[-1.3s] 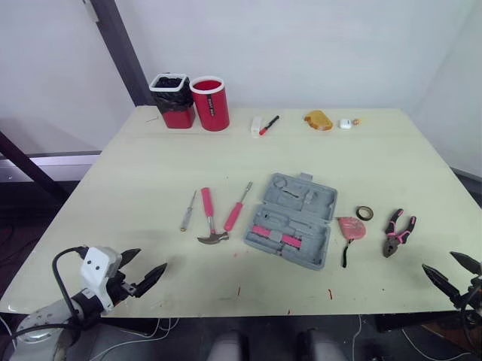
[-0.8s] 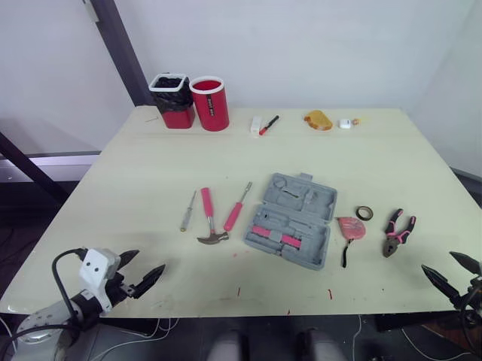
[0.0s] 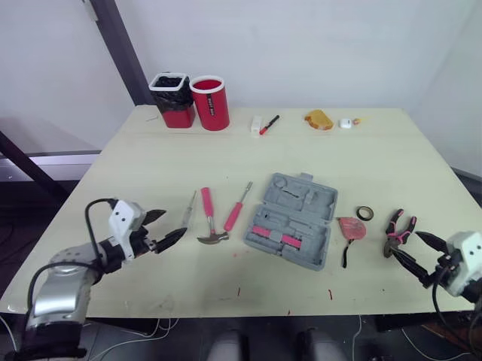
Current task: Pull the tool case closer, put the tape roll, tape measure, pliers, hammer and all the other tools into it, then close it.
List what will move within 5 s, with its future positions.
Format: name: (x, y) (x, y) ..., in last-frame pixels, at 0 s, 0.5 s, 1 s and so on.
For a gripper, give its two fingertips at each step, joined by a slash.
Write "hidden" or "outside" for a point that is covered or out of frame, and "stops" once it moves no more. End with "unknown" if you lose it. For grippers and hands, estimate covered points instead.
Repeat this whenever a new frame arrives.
grey plastic tool case: (291, 222) (291, 222) (291, 222) (290, 221) (287, 218) (286, 216) (286, 219) (285, 227) (283, 236) (282, 248) (282, 261)
left gripper: (166, 211)/(187, 228) (196, 206)/(210, 218) (225, 202)/(232, 209) (248, 198)/(251, 201) (249, 199)/(251, 202) (250, 201)/(253, 204) (253, 205)/(255, 208) (252, 213)/(254, 215) (249, 223)/(251, 226) (247, 236)/(248, 238) (246, 249)/(246, 252)
right gripper: (389, 247)/(415, 232) (368, 240)/(385, 229) (346, 232)/(355, 226) (326, 225)/(329, 222) (320, 218)/(322, 216) (318, 215)/(320, 214) (317, 217)/(320, 216) (317, 224)/(319, 222) (316, 233)/(318, 231) (316, 243)/(318, 241) (317, 254)/(318, 252)

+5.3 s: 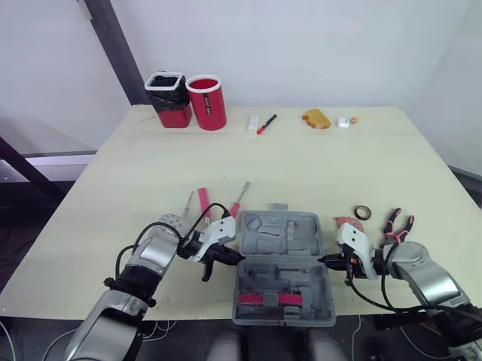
grey plastic tool case: (282, 269) (283, 276) (284, 281) stops
left gripper: (245, 257)/(245, 260) (245, 264)/(245, 267) (245, 270)/(245, 273) (245, 269)/(245, 272) (245, 269)/(245, 272) (246, 268)/(246, 271) (242, 267)/(242, 270) (232, 267)/(232, 270) (208, 256)/(209, 259) (157, 255)/(174, 264) (134, 253)/(160, 266)
right gripper: (317, 261)/(319, 259) (319, 268)/(320, 265) (320, 273)/(322, 271) (320, 273)/(322, 271) (320, 273)/(322, 271) (320, 273)/(322, 271) (325, 271)/(327, 269) (338, 267)/(339, 264) (364, 254)/(366, 251) (407, 260)/(426, 254) (425, 269)/(454, 258)

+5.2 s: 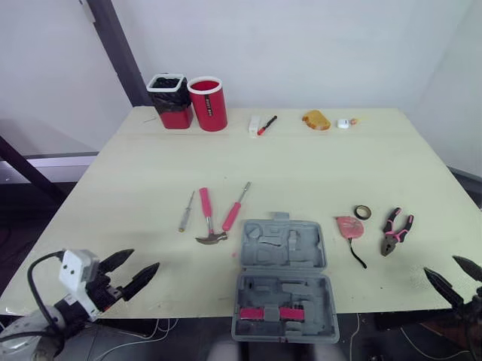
black tape roll: (364, 213) (364, 213) (364, 213) (364, 213) hidden hidden (346, 199) (268, 208) hidden hidden hidden
left gripper: (135, 249)/(160, 262) (195, 224)/(213, 250) (228, 214)/(246, 244) (242, 211)/(257, 246) (243, 208)/(258, 245) (241, 209)/(256, 245) (239, 211)/(255, 245) (195, 219)/(222, 241) (166, 232)/(198, 249) (170, 228)/(201, 247) (174, 225)/(204, 244)
right gripper: (423, 268)/(453, 256) (385, 231)/(402, 208) (374, 231)/(370, 202) (372, 228)/(363, 210) (364, 223)/(359, 213) (357, 214)/(352, 207) (349, 205)/(346, 202) (271, 214)/(268, 211) (248, 238)/(245, 235) (250, 239)/(246, 234) (252, 239)/(248, 234)

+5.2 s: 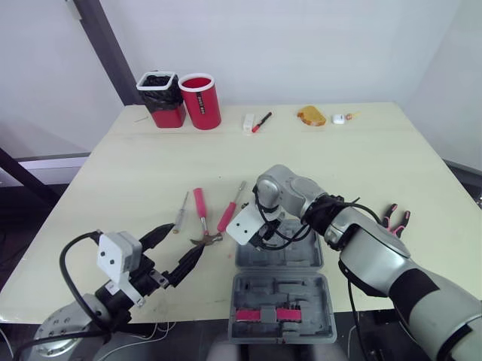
left gripper: (175, 223)/(206, 243) (178, 222)/(207, 242) (180, 220)/(206, 241) (181, 221)/(206, 242) (183, 222)/(206, 244) (176, 225)/(199, 244) (157, 227)/(183, 240) (143, 238)/(170, 247) (144, 243)/(172, 252) (156, 236)/(182, 246) (174, 229)/(196, 244)
right gripper: (255, 241)/(247, 230) (253, 229)/(251, 224) (251, 229)/(251, 222) (246, 230)/(246, 225) (242, 232)/(242, 228) (264, 226)/(265, 222) (323, 205)/(327, 200) (384, 231)/(395, 226) (418, 264)/(440, 256) (411, 264)/(438, 254) (391, 256)/(412, 247)

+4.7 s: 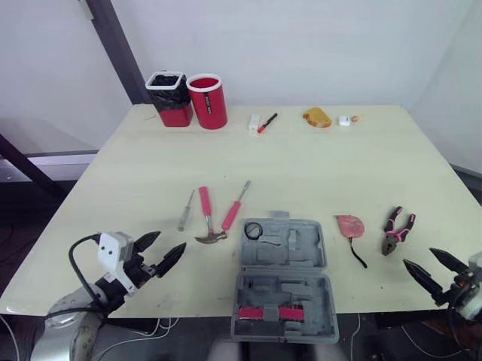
pink tape measure: (350, 227) (350, 227) (349, 227) (349, 229) (347, 244) (345, 263) (344, 271) (343, 277) stops
left gripper: (161, 232)/(187, 242) (183, 227)/(203, 246) (205, 222)/(219, 249) (222, 219)/(230, 254) (221, 223)/(221, 264) (227, 228)/(219, 272) (229, 226)/(221, 270) (231, 226)/(222, 271) (229, 231)/(219, 278) stops
right gripper: (403, 259)/(429, 248) (382, 254)/(400, 246) (362, 249)/(371, 244) (345, 248)/(347, 246) (342, 262)/(344, 261) (343, 283)/(346, 280) (340, 294)/(345, 287) (344, 304)/(351, 289) (364, 306)/(371, 271) (352, 293)/(348, 256) (342, 294)/(336, 259)

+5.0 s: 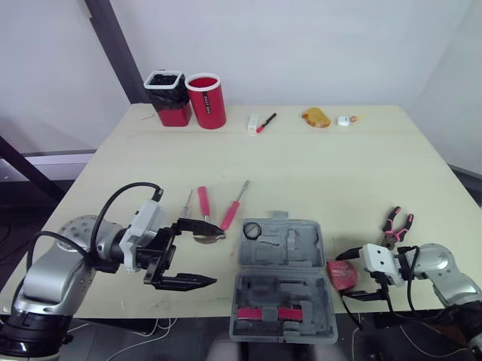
pink tape measure: (342, 275) (332, 256) (321, 237) (315, 230) (311, 231) (307, 231) stops
left gripper: (225, 233)/(218, 281) (225, 229)/(220, 275) (225, 224)/(222, 269) (224, 223)/(223, 266) (223, 223)/(222, 267) (222, 224)/(222, 267) (221, 225)/(221, 267) (219, 225)/(219, 266) (217, 225)/(217, 266) (214, 226)/(215, 266) (201, 210)/(212, 242)
right gripper: (342, 294)/(336, 259) (331, 273)/(327, 241) (319, 252)/(318, 222) (313, 242)/(314, 215) (311, 239)/(313, 215) (309, 236)/(312, 215) (305, 226)/(313, 208) (304, 222)/(310, 211) (304, 223)/(306, 217) (300, 227)/(302, 221) (309, 224)/(312, 219)

